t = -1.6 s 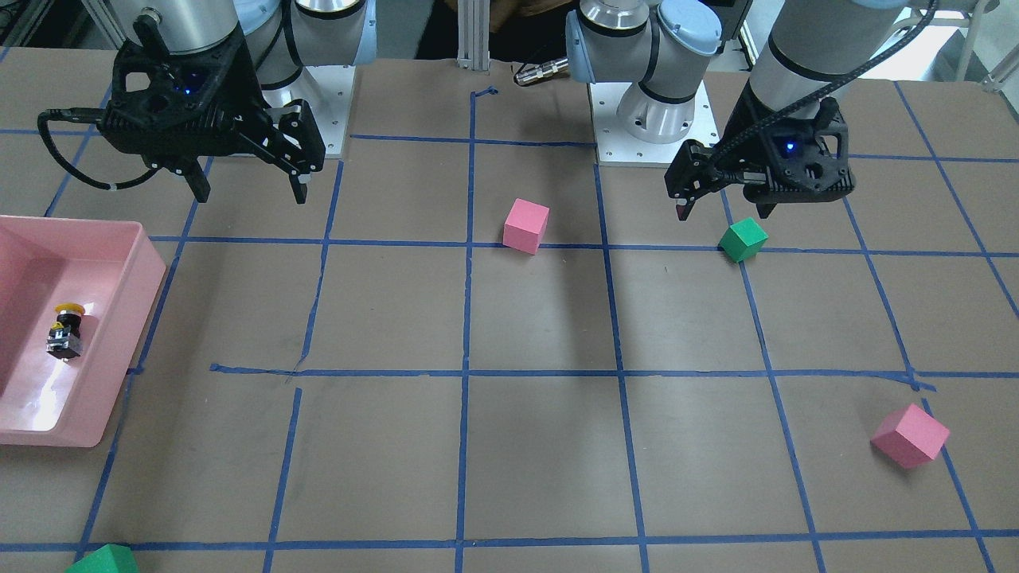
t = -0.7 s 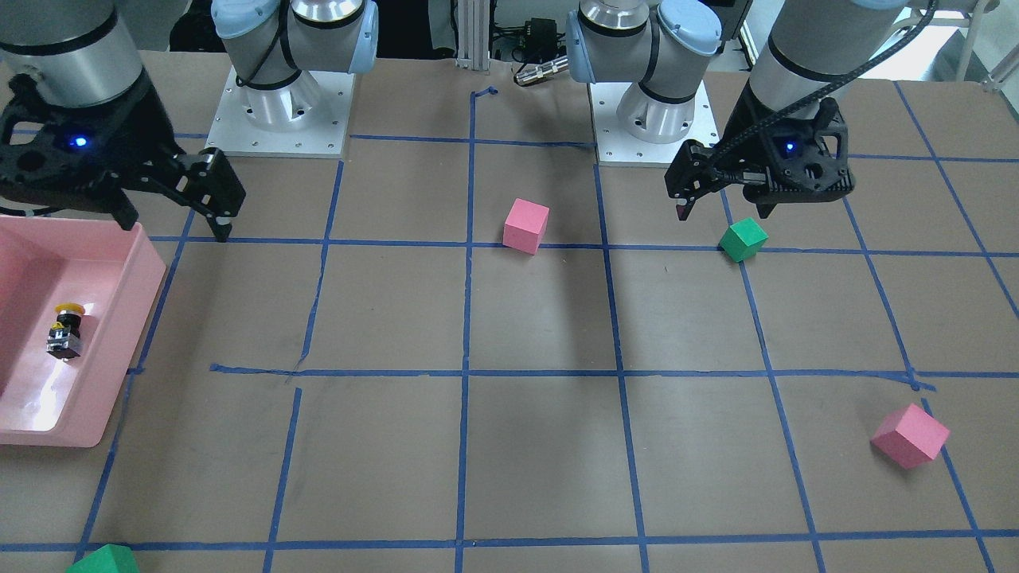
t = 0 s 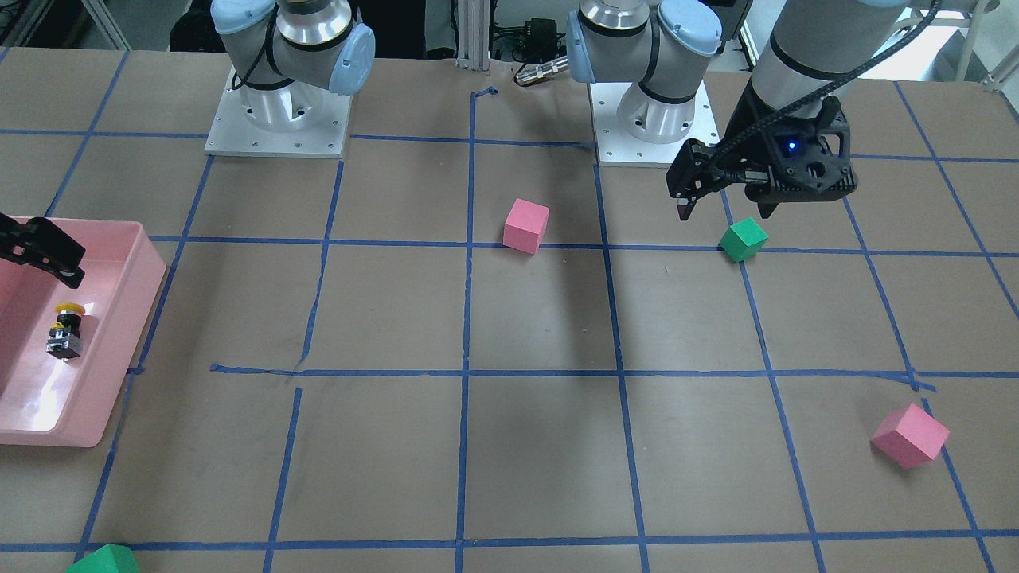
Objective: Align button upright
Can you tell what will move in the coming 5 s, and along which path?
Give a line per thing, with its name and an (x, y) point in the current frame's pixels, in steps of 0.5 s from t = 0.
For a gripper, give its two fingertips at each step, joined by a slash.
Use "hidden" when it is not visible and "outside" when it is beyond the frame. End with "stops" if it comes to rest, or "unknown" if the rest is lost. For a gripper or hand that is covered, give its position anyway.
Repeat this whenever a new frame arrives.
yellow-capped black push button: (65, 331) (65, 331) (65, 331) (65, 331) (65, 331) (65, 331) (65, 331) (65, 331) (65, 331) (61, 332) (38, 334)
robot's right gripper: (75, 282)/outside (49, 312)/outside (62, 321)/outside (64, 323)/(1, 319) (71, 325)/(7, 326) (76, 328)/(12, 333) (81, 328)/(18, 334) (83, 330)/(20, 337) (92, 334)/(33, 341) (95, 334)/(50, 339) (81, 336)/(59, 338)

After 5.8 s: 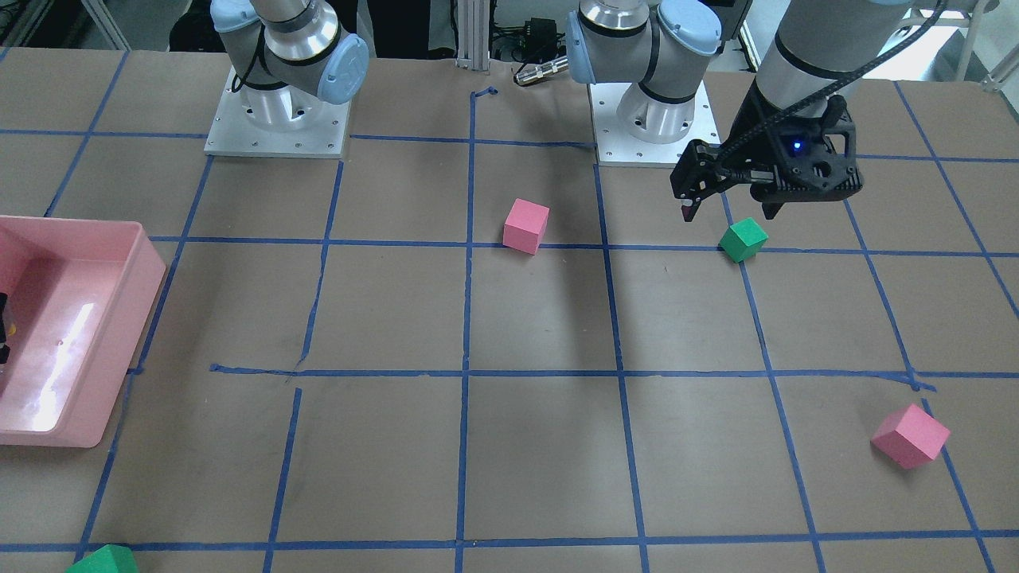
yellow-capped black push button: (2, 337) (175, 350) (348, 362) (411, 358) (448, 351) (473, 344) stops
robot's right gripper: (6, 358)/outside (153, 376)/(125, 377) (363, 363)/(338, 363) (460, 345)/(438, 347) (473, 347)/(453, 349) (484, 341)/(464, 344) (485, 338)/(465, 341) (484, 337)/(465, 340) (500, 329)/(451, 337) (464, 305)/(397, 315) (324, 243)/(241, 254)

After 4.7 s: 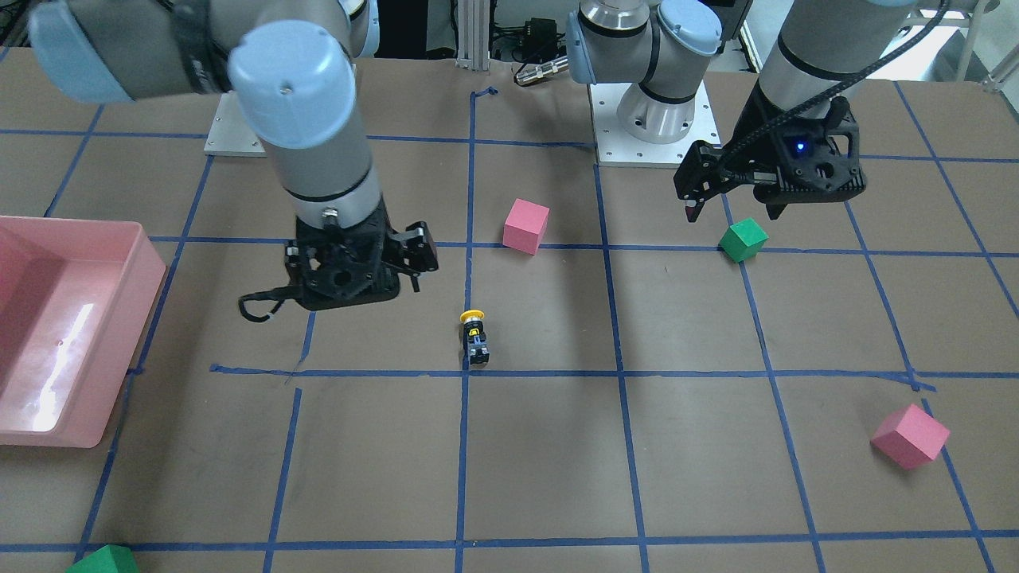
robot's left gripper: (767, 214)/(693, 217) (764, 219)/(691, 222) (755, 230)/(682, 231) (656, 269)/(591, 264) (571, 283)/(511, 277) (535, 309)/(478, 306) (512, 316)/(460, 320) (507, 319)/(459, 324) (503, 321)/(458, 326) (489, 323)/(462, 326) (471, 313)/(449, 318)
robot's right gripper: (415, 285)/(342, 296) (297, 229)/(210, 239) (272, 223)/(183, 229) stops

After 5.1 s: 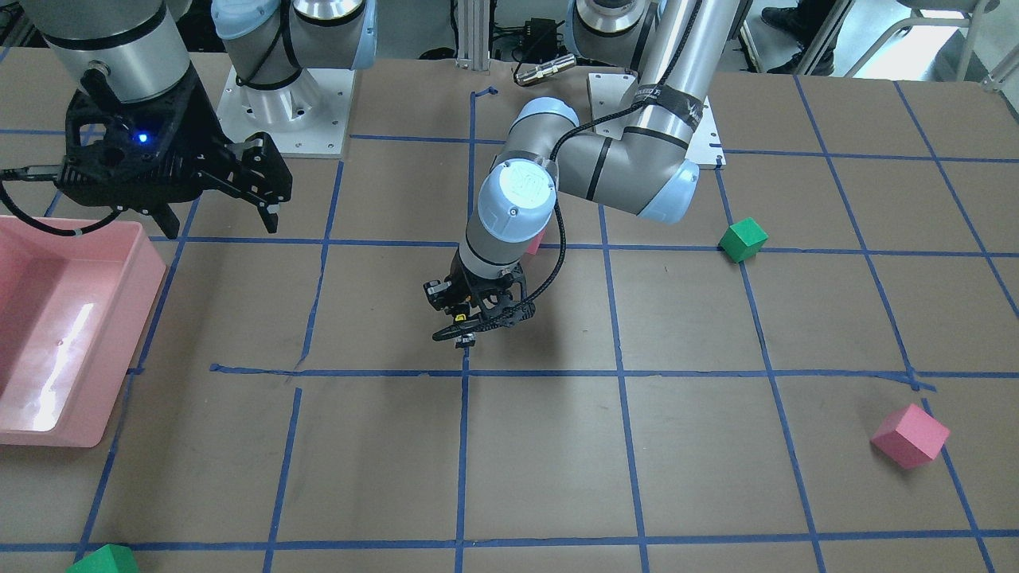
robot's left gripper: (470, 307)/(448, 313) (455, 281)/(435, 293) (446, 288)/(432, 306) (456, 290)/(446, 309) (452, 293)/(444, 313) (455, 295)/(448, 317) (455, 298)/(449, 320) (460, 295)/(452, 327) (481, 295)/(472, 349) (537, 309)/(527, 368) (704, 317)/(663, 356)

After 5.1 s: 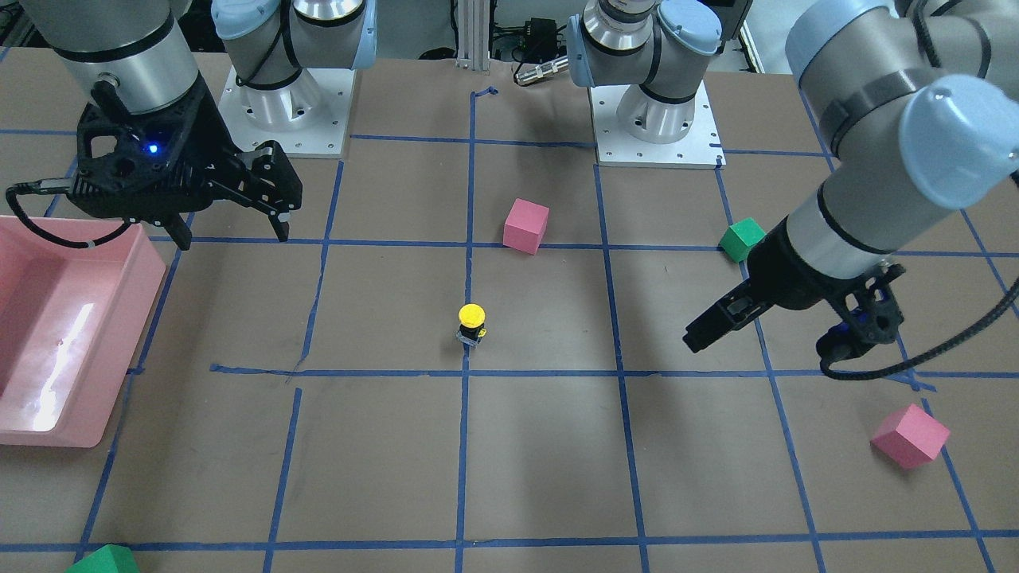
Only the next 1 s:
robot's left gripper: (736, 312)/(688, 346) (819, 276)/(743, 286) (794, 258)/(715, 258)

